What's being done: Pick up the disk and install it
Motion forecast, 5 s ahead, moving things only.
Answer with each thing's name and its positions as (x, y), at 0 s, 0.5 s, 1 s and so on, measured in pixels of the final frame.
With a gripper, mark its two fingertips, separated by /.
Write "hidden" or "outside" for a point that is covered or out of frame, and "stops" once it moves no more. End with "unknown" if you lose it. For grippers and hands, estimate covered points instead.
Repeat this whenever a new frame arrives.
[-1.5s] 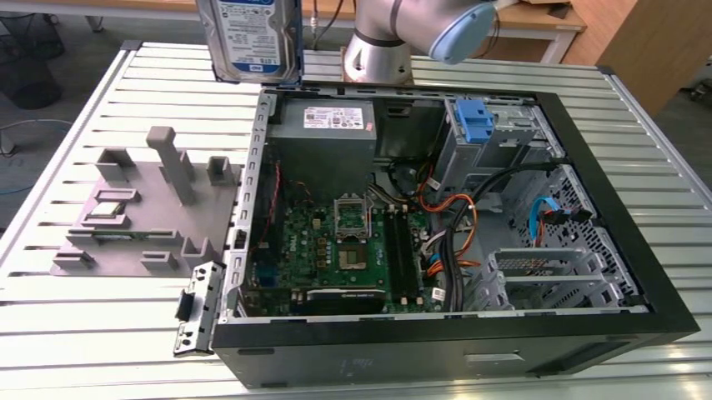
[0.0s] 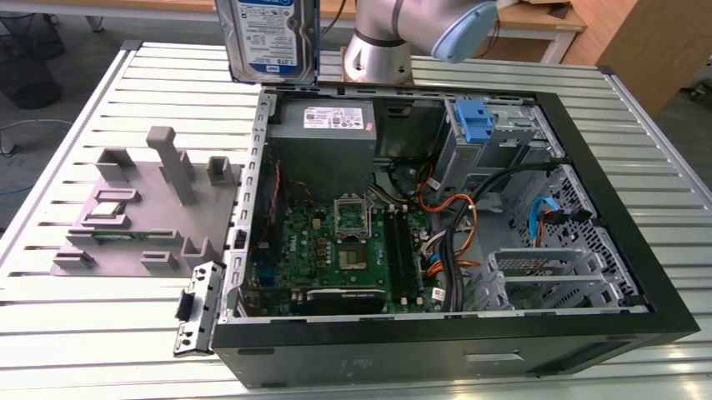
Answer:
hard disk in blue caddy: (269, 22) (275, 22) (282, 22) (288, 22) (293, 22) (297, 22) (298, 22) (301, 22) (304, 22) (307, 22) (313, 23)

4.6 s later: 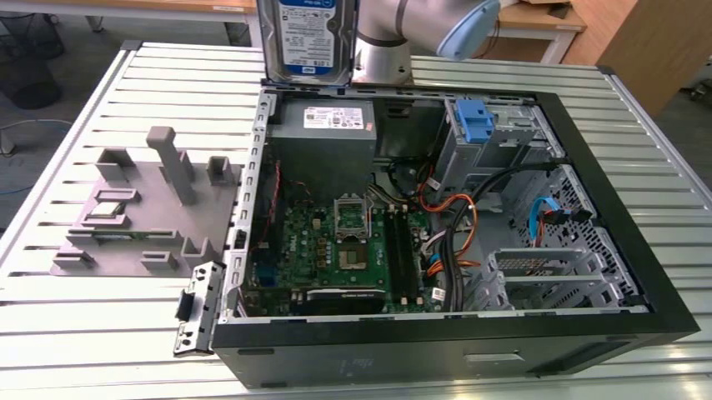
hard disk in blue caddy: (308, 22) (314, 23) (316, 23) (317, 23) (317, 23) (321, 23) (330, 24) (341, 25) (353, 25) stops

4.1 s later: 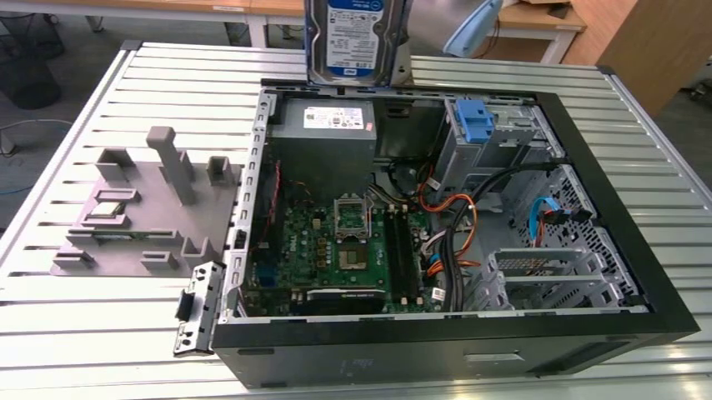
hard disk in blue caddy: (355, 26) (355, 27) (356, 29) (357, 31) (357, 33) (366, 35) (376, 36) (388, 37) (396, 38) stops
gripper: outside outside outside outside/(357, 2) outside/(358, 4) outside/(365, 6) outside/(377, 7) outside/(390, 8) outside/(399, 9) stops

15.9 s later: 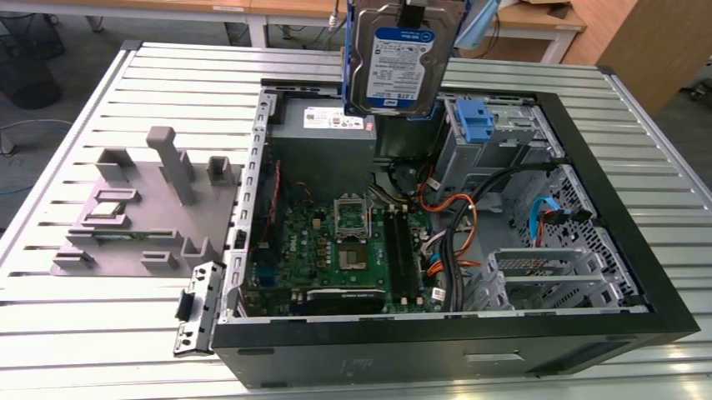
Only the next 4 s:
hard disk in blue caddy: (402, 52) (402, 55) (403, 59) (405, 65) (408, 72) (410, 81) (414, 94) (418, 109) (422, 125)
gripper: (402, 11)/(404, 26) (403, 13)/(405, 28) (404, 17)/(406, 32) (406, 23)/(408, 38) (408, 30)/(410, 47) (410, 39)/(412, 56) (413, 50)/(416, 69) (417, 64)/(420, 84) (421, 79)/(424, 101)

